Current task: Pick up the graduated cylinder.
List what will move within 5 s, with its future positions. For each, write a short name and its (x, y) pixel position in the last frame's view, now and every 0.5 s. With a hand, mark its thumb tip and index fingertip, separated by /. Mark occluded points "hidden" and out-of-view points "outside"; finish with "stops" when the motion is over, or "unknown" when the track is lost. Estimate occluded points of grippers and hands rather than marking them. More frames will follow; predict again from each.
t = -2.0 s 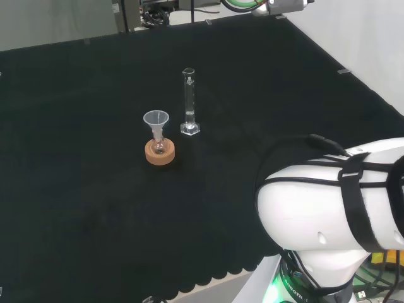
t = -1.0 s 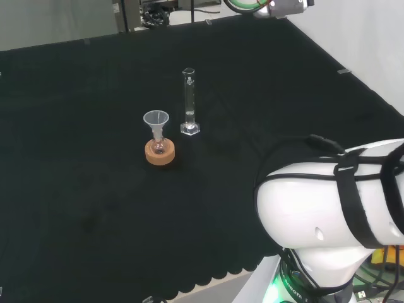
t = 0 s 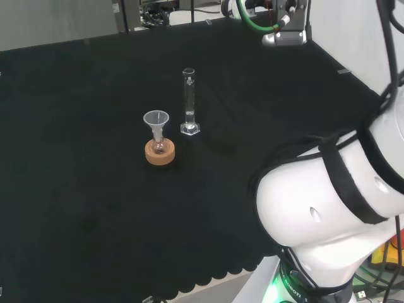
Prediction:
white and black robot hand: (224, 8)/(235, 0) (223, 32)/(233, 19) (222, 53)/(231, 36) (219, 63)/(226, 44) (216, 73)/(222, 51) (214, 87)/(217, 63) (209, 101)/(211, 76) (203, 103)/(202, 79) (197, 103)/(194, 79) (192, 103)/(187, 78) (187, 107)/(182, 81)

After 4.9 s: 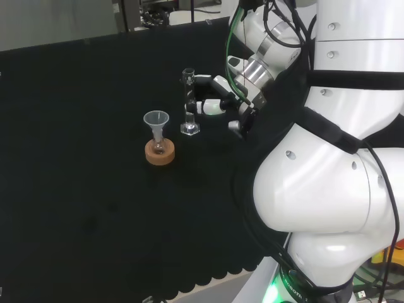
white and black robot hand: (187, 107)/(182, 80) (186, 108)/(182, 82) (186, 108)/(181, 83) (185, 107)/(181, 84) (184, 107)/(180, 84) (184, 106)/(180, 85) (184, 106)/(179, 85) (184, 106)/(180, 86) (184, 106)/(181, 86) (185, 104)/(182, 87) (187, 101)/(185, 89)

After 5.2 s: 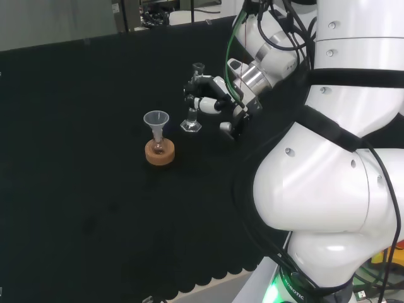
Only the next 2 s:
glass graduated cylinder: (194, 99) (188, 97) (192, 88) (200, 84) (207, 80)
white and black robot hand: (187, 100)/(186, 90) (181, 98)/(179, 88) (184, 91)/(181, 80) (191, 87)/(188, 76) (199, 84)/(195, 72)

